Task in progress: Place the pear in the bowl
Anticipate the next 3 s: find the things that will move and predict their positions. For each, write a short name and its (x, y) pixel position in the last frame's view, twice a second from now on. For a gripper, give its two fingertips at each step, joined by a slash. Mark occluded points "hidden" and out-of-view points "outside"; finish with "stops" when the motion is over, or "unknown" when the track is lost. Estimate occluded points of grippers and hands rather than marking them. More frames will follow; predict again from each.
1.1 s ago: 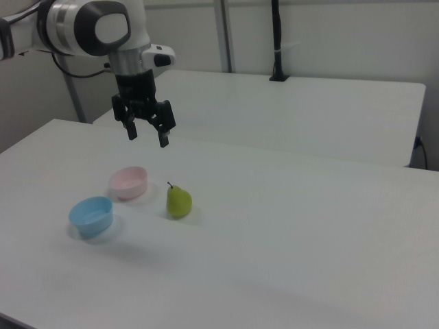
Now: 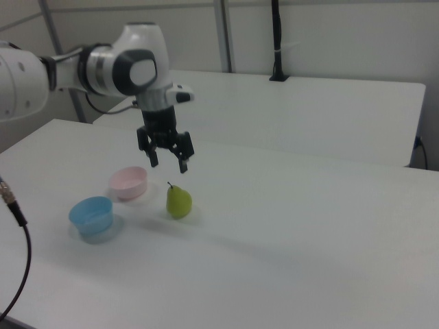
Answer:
green pear: (179, 202) (179, 202) (179, 199) (172, 181) (151, 177) (131, 173) (129, 177)
gripper: (183, 172)/(157, 166) (189, 195)/(163, 192) (185, 199)/(170, 197) (176, 177)/(161, 175) (136, 159)/(122, 156) (132, 172)/(119, 169) (135, 166)/(112, 162)

